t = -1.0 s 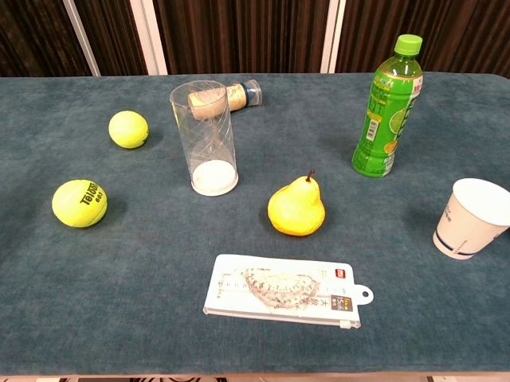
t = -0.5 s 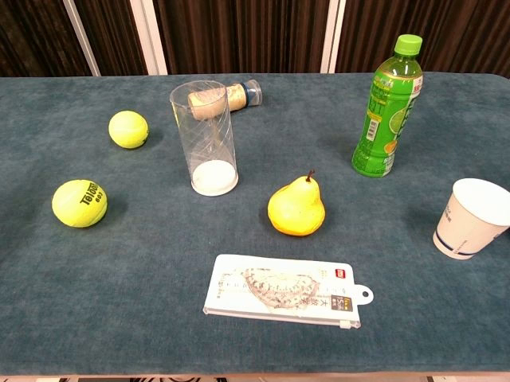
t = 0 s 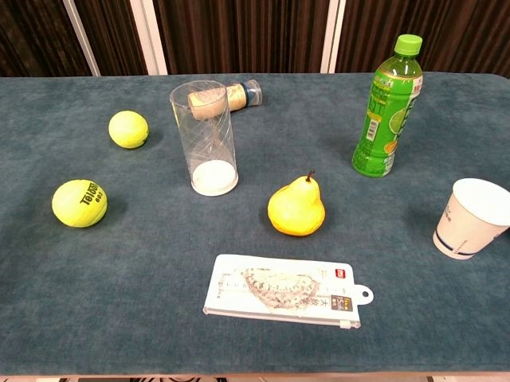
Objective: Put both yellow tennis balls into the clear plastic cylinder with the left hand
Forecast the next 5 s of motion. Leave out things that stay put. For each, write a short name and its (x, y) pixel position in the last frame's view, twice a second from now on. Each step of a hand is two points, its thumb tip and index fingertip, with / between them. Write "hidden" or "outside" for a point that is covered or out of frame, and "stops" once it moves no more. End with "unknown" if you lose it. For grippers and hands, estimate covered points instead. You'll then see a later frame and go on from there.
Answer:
yellow tennis ball: (80, 204) (80, 204) (80, 204) (82, 194) (100, 144) (153, 81) (190, 75) (203, 134) (209, 163) stops
five-fingered robot hand: outside (0, 191)/(33, 123) (56, 227)/(113, 162) (71, 220)/(116, 175) (93, 170)/(127, 133) (146, 111)/(180, 68) (180, 96)/(215, 51) (171, 100)/(208, 45) (129, 69)/(161, 7) (82, 100)/(108, 41) (100, 134)/(127, 87)

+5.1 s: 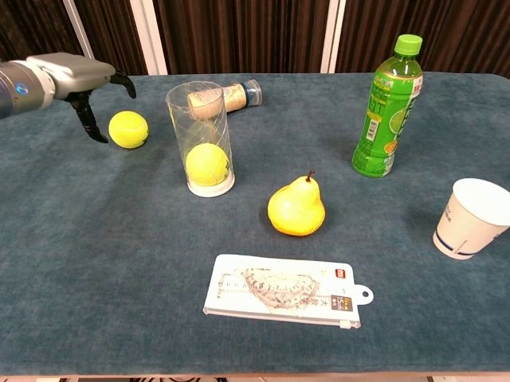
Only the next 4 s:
yellow tennis ball: (128, 130) (128, 130) (131, 119) (137, 29) (160, 26) (183, 59) (199, 97) (201, 130) (201, 130)
five-fingered robot hand: (107, 142)/(134, 97) (129, 155)/(155, 117) (137, 138)/(151, 119) (149, 54)/(163, 22) (173, 51)/(192, 23) (194, 84)/(215, 60) (199, 97)/(227, 56) (189, 76)/(225, 10) outside

